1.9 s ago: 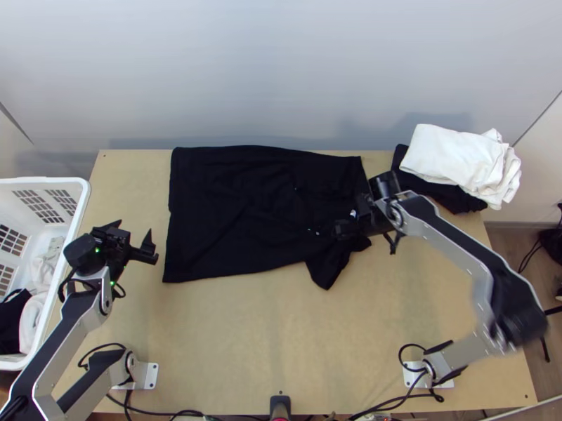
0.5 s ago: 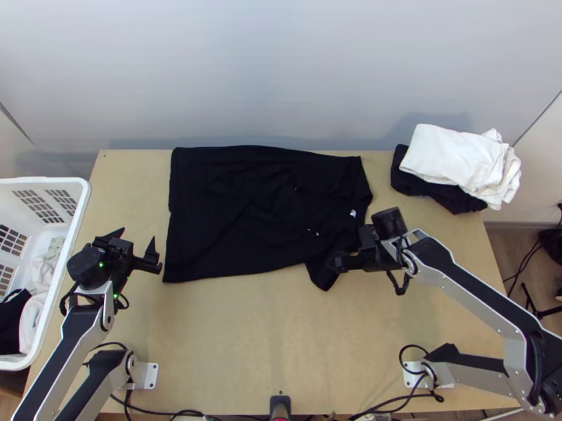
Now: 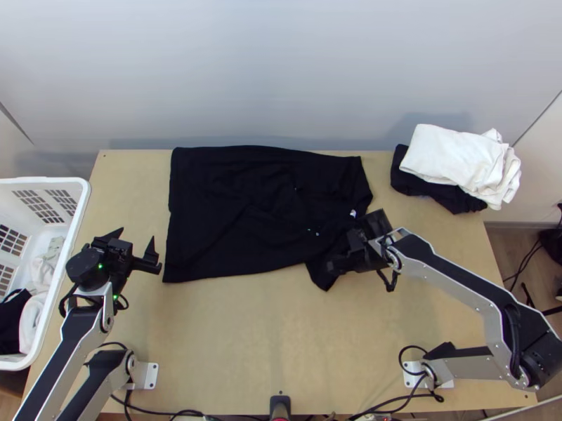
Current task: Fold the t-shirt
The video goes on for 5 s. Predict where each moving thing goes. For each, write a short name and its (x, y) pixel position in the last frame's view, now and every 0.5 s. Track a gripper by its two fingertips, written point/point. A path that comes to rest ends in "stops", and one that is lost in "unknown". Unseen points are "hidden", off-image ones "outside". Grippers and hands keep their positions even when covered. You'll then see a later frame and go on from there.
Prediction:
black t-shirt: (263, 211) (263, 210) (274, 223) (277, 228) (277, 228) (277, 228) (276, 228) (274, 224) stops
robot's left gripper: (128, 227)/(158, 238) (128, 228)/(159, 239) (139, 232)/(169, 243) (146, 232)/(176, 243) (146, 229)/(176, 240) (143, 226)/(174, 238) (145, 221)/(175, 233) (147, 221)/(177, 232) (148, 223)/(178, 234) (152, 224)/(182, 236) (153, 224)/(183, 236)
robot's right gripper: (326, 268)/(337, 266) (345, 251)/(345, 251) (342, 301)/(342, 301) (307, 324)/(329, 314) (337, 315)/(358, 304) (351, 302)/(373, 293) (352, 295)/(366, 289) (338, 253)/(338, 253) (327, 218)/(337, 216) (350, 225)/(374, 224) (355, 263)/(377, 257)

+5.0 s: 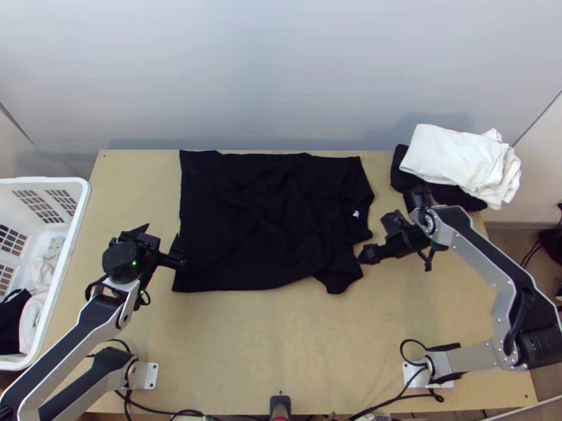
robot's left gripper: (153, 224)/(183, 236) (156, 228)/(186, 240) (156, 231)/(186, 243) (154, 234)/(184, 245) (155, 236)/(185, 248) (157, 236)/(187, 247) (156, 237)/(186, 248) (155, 239)/(185, 250) stops
robot's right gripper: (355, 263)/(377, 257) (348, 270)/(357, 266) (339, 270)/(340, 270) (307, 286)/(309, 284) (319, 268)/(346, 254) (339, 287)/(365, 272) (343, 287)/(367, 274) (334, 285)/(357, 272) (334, 289)/(351, 278) (341, 286)/(346, 282) (346, 273)/(346, 273)

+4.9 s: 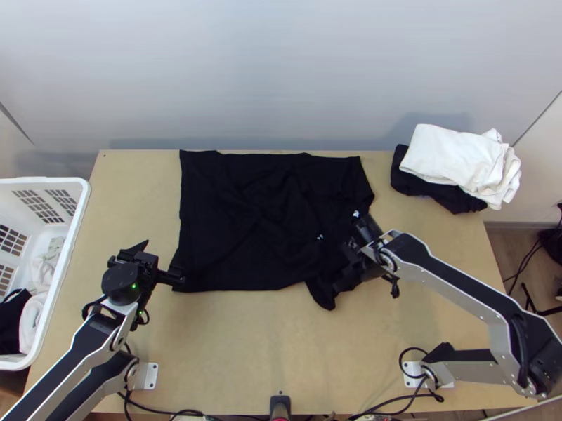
robot's left gripper: (152, 241)/(182, 252) (151, 243)/(181, 255) (161, 255)/(188, 267) (185, 261)/(206, 279) (184, 258)/(202, 278) (194, 269)/(208, 288) (197, 253)/(197, 253) (167, 216)/(167, 216) (166, 218)/(181, 222) (156, 241)/(180, 246) (161, 272)/(182, 279)
robot's right gripper: (345, 278)/(345, 278) (352, 255)/(352, 255) (355, 255)/(355, 255) (356, 259)/(356, 259) (356, 260)/(356, 260) (355, 263)/(356, 262) (356, 267)/(357, 266) (355, 268)/(355, 268) stops

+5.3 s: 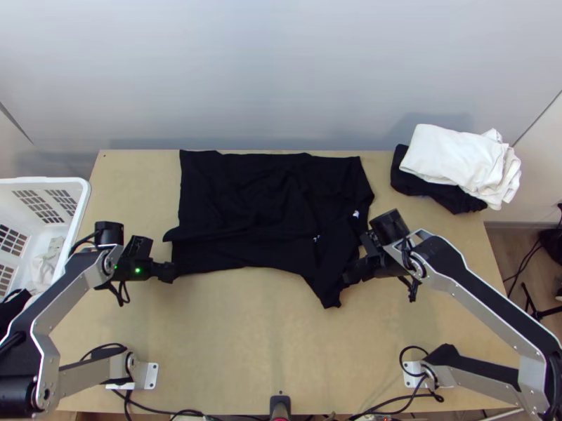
black t-shirt: (272, 217) (272, 217) (273, 217) (274, 215) (273, 194) (260, 190) (280, 253) (266, 249) (247, 226) (254, 217) (255, 214)
robot's left gripper: (165, 269)/(186, 274) (172, 267)/(192, 270) (188, 265)/(189, 265) (179, 250)/(179, 250) (127, 200)/(127, 200) (65, 155)/(65, 155) outside outside (23, 135)/(23, 135) (120, 130)/(120, 130) (156, 125)/(156, 125)
robot's right gripper: (354, 270)/(354, 270) (355, 272)/(355, 272) (355, 273)/(356, 273) (359, 266)/(360, 266) (397, 205)/(397, 205) (488, 129)/(488, 129) outside outside (460, 106)/(460, 106) (405, 114)/(405, 114) (388, 107)/(389, 107)

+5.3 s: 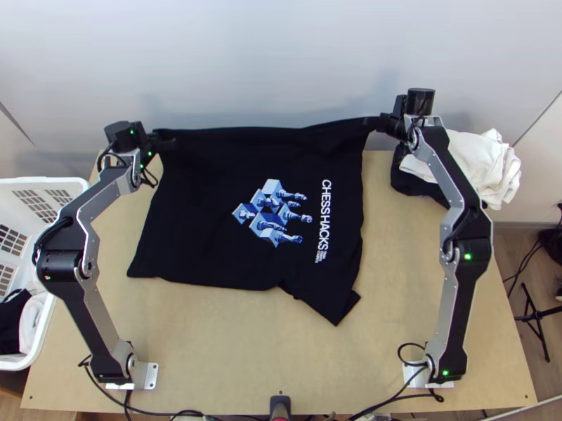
black t-shirt: (256, 213) (256, 224) (255, 233) stops
robot's left gripper: (164, 133)/(164, 133) (151, 156)/(151, 156) (155, 172)/(155, 172) (158, 183)/(162, 183) (137, 208)/(161, 207) (127, 239)/(149, 243) (127, 248)/(149, 251) (130, 249)/(153, 252) (132, 251)/(155, 254) (134, 256)/(156, 260) (125, 267)/(146, 273)
robot's right gripper: (378, 118)/(379, 118) (372, 158)/(372, 158) (367, 200)/(368, 200) (356, 226)/(359, 227) (348, 231)/(376, 231) (353, 297)/(377, 283) (355, 305)/(375, 288) (346, 312)/(364, 295) (346, 300)/(352, 293) (345, 293)/(345, 293) (344, 293)/(345, 293)

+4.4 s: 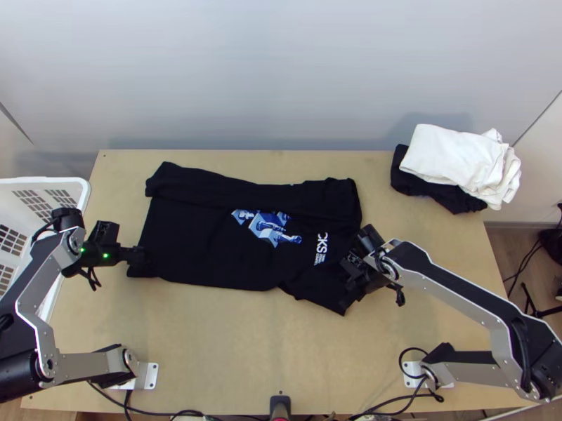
black t-shirt: (253, 234) (253, 234) (253, 233) (253, 233) (253, 233) (253, 233) (254, 233) (254, 228) (251, 214) (250, 202) (252, 201)
robot's left gripper: (134, 253)/(156, 257) (126, 265)/(148, 270) (134, 274)/(153, 280) (145, 275)/(145, 275) (140, 263)/(140, 263) (132, 268)/(151, 270) (154, 276)/(158, 277) (142, 253)/(142, 253) (133, 206)/(133, 206) (146, 178)/(146, 178) (163, 184)/(163, 184)
robot's right gripper: (346, 293)/(346, 293) (345, 293)/(345, 293) (343, 289)/(343, 289) (343, 288)/(344, 288) (342, 290)/(343, 290) (341, 290)/(342, 290) (340, 289)/(341, 288) (341, 277)/(342, 277) (342, 238)/(343, 238) (349, 201)/(350, 200) (351, 190)/(352, 190)

